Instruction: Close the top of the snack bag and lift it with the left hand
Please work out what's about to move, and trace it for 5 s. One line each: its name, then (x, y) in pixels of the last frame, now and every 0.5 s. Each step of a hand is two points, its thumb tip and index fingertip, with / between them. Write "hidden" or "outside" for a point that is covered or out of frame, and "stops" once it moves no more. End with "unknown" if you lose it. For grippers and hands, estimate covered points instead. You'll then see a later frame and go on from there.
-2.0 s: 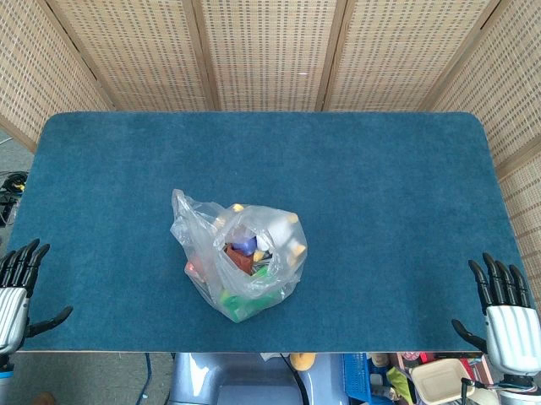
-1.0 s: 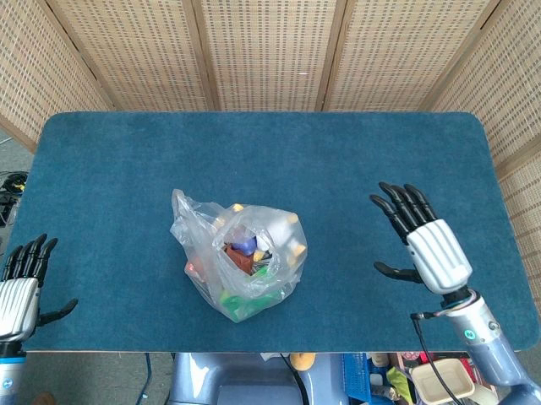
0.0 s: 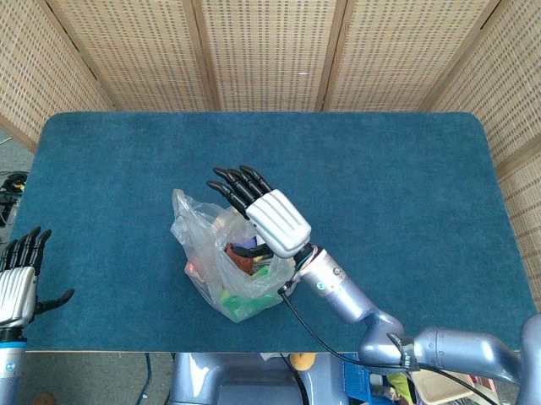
left robot hand: (74, 289)/(51, 230) (72, 288)/(49, 228) (77, 288)/(54, 227) (102, 286)/(86, 226) (129, 279)/(134, 229) (145, 251)/(170, 229) (163, 237)/(197, 221) (181, 224)/(212, 212) (193, 212)/(221, 205) (190, 208)/(219, 204) (172, 254)/(213, 247)
right robot hand: (232, 249)/(208, 182) (195, 229)/(187, 153) (202, 212)/(188, 162) (228, 205)/(195, 175) (232, 206)/(199, 175) (236, 207)/(202, 175) (236, 208)/(201, 178) (236, 210)/(201, 180) (236, 212)/(198, 183) (238, 214)/(201, 185) (240, 215)/(204, 185)

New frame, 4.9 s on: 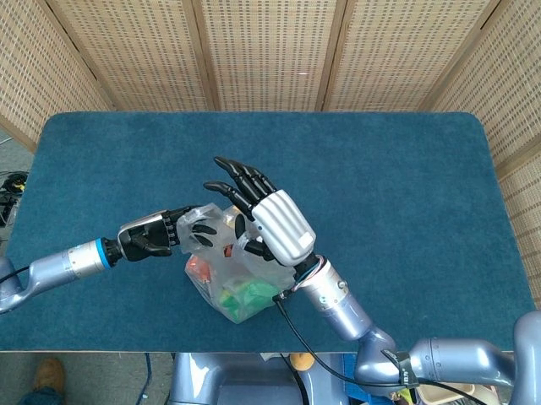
left robot hand: (171, 252)/(212, 246) (176, 261)/(218, 252) (180, 271)/(228, 265) (163, 252)/(227, 252) (164, 248)/(223, 257) (177, 256)/(232, 264) (181, 270)/(235, 267) (194, 284)/(238, 270) (219, 289)/(258, 260) (240, 294)/(274, 247) (246, 288)/(281, 236)
right robot hand: (240, 215)/(204, 185) (240, 215)/(204, 185) (239, 217)/(202, 187) (239, 219)/(201, 189) (239, 220)/(202, 190) (241, 220)/(203, 192) (235, 220)/(198, 192) (227, 217)/(188, 188) (221, 213)/(181, 185) (219, 211)/(180, 182) (221, 210)/(183, 180)

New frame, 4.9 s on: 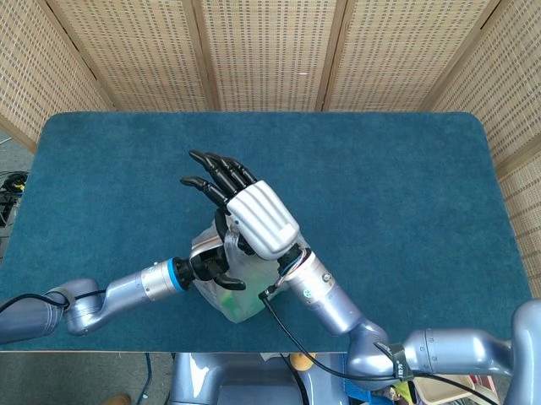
left robot hand: (245, 287)/(280, 237) (248, 294)/(286, 232) (260, 293)/(295, 227) (268, 293)/(304, 219) (275, 298)/(311, 217) (283, 296)/(312, 216) (289, 287)/(317, 212) (294, 282)/(319, 209) (296, 279)/(316, 204) (295, 275)/(311, 198) (283, 266)/(295, 183)
right robot hand: (220, 209)/(181, 180) (228, 211)/(189, 181) (229, 213)/(189, 184) (233, 211)/(193, 183) (233, 211)/(193, 182) (232, 210)/(191, 182) (230, 214)/(187, 186) (241, 234)/(195, 180) (259, 240)/(220, 170) (286, 234)/(257, 165) (348, 224)/(337, 154)

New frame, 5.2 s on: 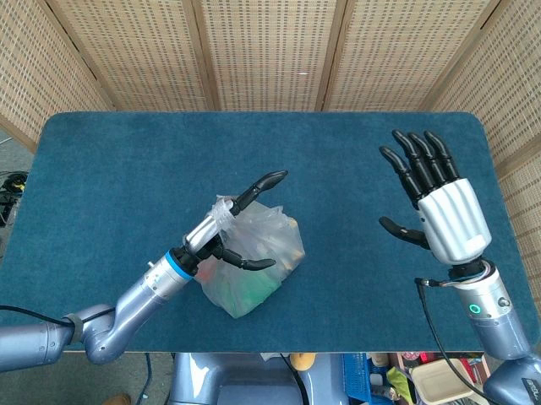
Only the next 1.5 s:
clear plastic snack bag: (249, 255) (231, 250) (206, 253) (188, 253)
left robot hand: (276, 262)/(286, 175) (247, 243)/(242, 205) (215, 232)/(192, 227) (186, 232)/(171, 227)
right robot hand: (380, 219)/(380, 149) (422, 257)/(430, 195) (424, 287)/(438, 229) (421, 295)/(438, 238)

